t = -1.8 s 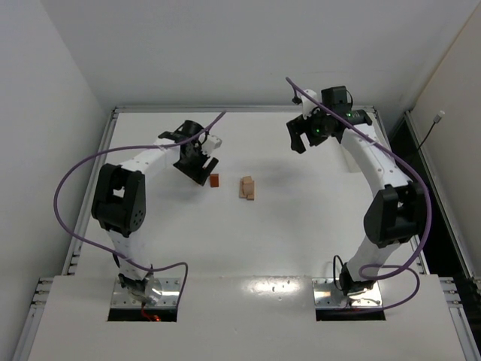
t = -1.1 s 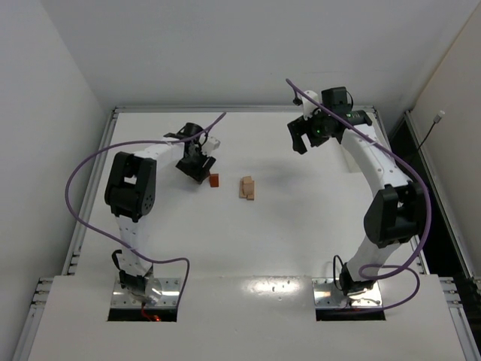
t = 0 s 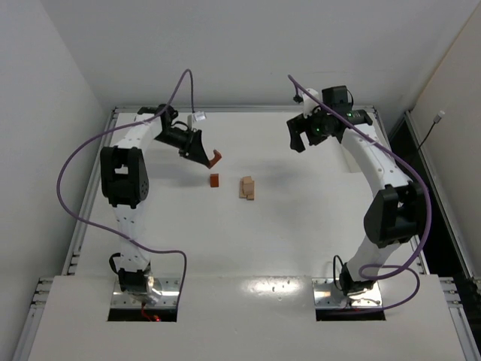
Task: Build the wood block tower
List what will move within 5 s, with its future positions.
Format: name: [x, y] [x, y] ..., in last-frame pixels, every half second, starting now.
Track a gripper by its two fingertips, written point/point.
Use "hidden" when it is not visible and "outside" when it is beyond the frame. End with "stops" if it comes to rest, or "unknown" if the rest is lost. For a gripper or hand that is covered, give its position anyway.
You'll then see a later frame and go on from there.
red-brown arch block: [214, 159] [218, 164] [213, 147] [199, 131] [194, 124] [194, 124] [195, 125] stops
robot's left gripper: [208, 163]/[210, 163] [214, 171]/[214, 169] [211, 154]/[211, 151] [193, 138]/[193, 135] [192, 132]/[191, 130] [191, 132]/[191, 130] [192, 134]/[192, 132] stops
robot's right gripper: [291, 146]/[309, 135] [267, 148]/[282, 143] [229, 140]/[240, 135] [217, 138]/[227, 136] [199, 125]/[207, 122] [197, 129]/[204, 126] [195, 131]/[203, 128] [195, 127]/[201, 125] [196, 126]/[199, 125] [198, 124]/[202, 123] [200, 121]/[204, 120]

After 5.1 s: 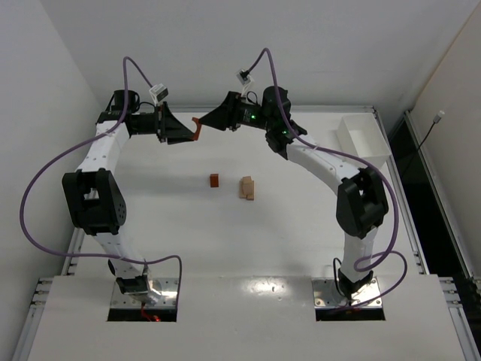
red-brown arch block: [196, 129] [196, 129] [196, 128] [196, 128] [197, 128] [204, 128] [234, 130] [253, 149] [273, 160] [298, 165] [295, 177]
robot's left gripper: [194, 137]/[193, 135] [194, 137]/[193, 135] [193, 137]/[193, 134] [194, 136]/[194, 134] [195, 136]/[194, 134] [197, 145]/[194, 133] [166, 141]/[172, 129] [153, 148]/[176, 142] [146, 157]/[170, 153] stops
robot's right gripper: [200, 121]/[204, 120] [200, 123]/[205, 122] [200, 124]/[205, 123] [197, 127]/[201, 126] [195, 128]/[197, 127] [197, 129]/[199, 128] [235, 126]/[239, 125] [257, 155]/[262, 153] [257, 162]/[262, 160] [296, 166]/[301, 165] [292, 177]/[297, 176]

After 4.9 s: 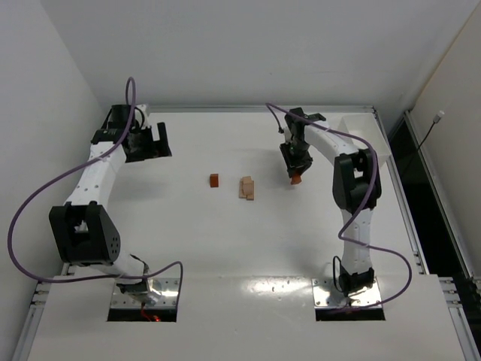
red-brown arch block: [295, 176] [295, 180] [292, 181] [289, 182] [289, 182] [289, 182] [287, 178] [281, 159] [259, 173] [251, 178] [250, 179]
robot's left gripper: [148, 158]/[172, 154] [149, 160]/[174, 156] [150, 161]/[174, 157] [151, 161]/[175, 157] [152, 161]/[175, 157] [152, 161]/[175, 157] [152, 161]/[176, 157] [147, 166]/[172, 161] [139, 170]/[164, 162] stops
robot's right gripper: [292, 176]/[297, 175] [291, 181]/[296, 179] [282, 181]/[294, 179] [283, 179]/[293, 177] [283, 182]/[293, 180] [286, 182]/[291, 181] [287, 183]/[291, 182] [281, 165]/[285, 165] [251, 172]/[256, 171] [249, 181]/[254, 181] [247, 181]/[252, 180]

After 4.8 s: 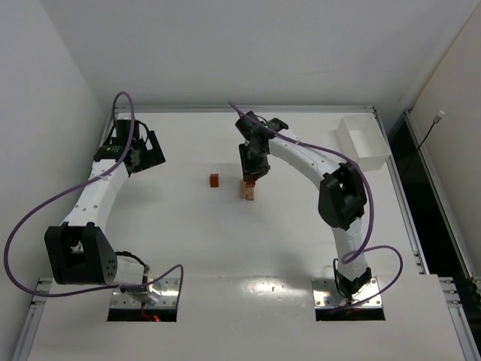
robot's left gripper: [135, 170]/[161, 161] [135, 170]/[161, 161] [136, 170]/[161, 161] [136, 170]/[161, 161] [136, 170]/[162, 161] [137, 170]/[162, 161] [144, 174]/[169, 167] [177, 183]/[201, 179] [205, 180]/[222, 180] [209, 181]/[219, 181] [211, 181]/[216, 181]
robot's right gripper: [247, 179]/[252, 179] [247, 184]/[251, 184] [244, 180]/[249, 179] [245, 182]/[249, 182] [245, 182]/[250, 182] [242, 183]/[254, 182] [235, 174]/[253, 171] [281, 137]/[301, 135] [307, 141]/[327, 143] [306, 141]/[326, 143] [303, 142]/[322, 145]

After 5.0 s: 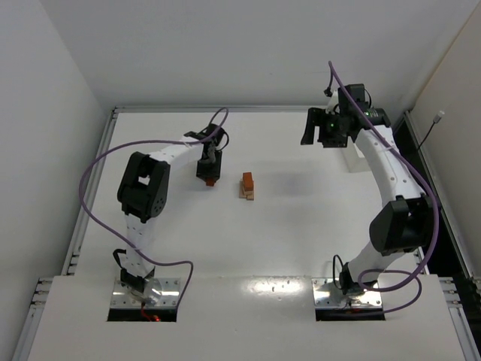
small red-brown block: [210, 180] [213, 172] [233, 177] [244, 179] [245, 179] [245, 180] [247, 178] stops
robot's left gripper: [210, 181]/[216, 181] [211, 167]/[216, 168] [239, 177]/[244, 178] [243, 181]/[249, 182] [245, 178]/[250, 179] [245, 181]/[250, 182] [247, 179]/[252, 180] [247, 181]/[253, 182] [241, 179]/[257, 182] [198, 149]/[224, 151] unknown
robot's right gripper: [303, 143]/[322, 145] [301, 149]/[319, 152] [299, 151]/[316, 153] [299, 152]/[317, 155] [299, 152]/[317, 155] [299, 152]/[317, 155] [299, 152]/[316, 155] [299, 152]/[317, 155] [299, 153]/[317, 156] [303, 164]/[323, 163] unknown

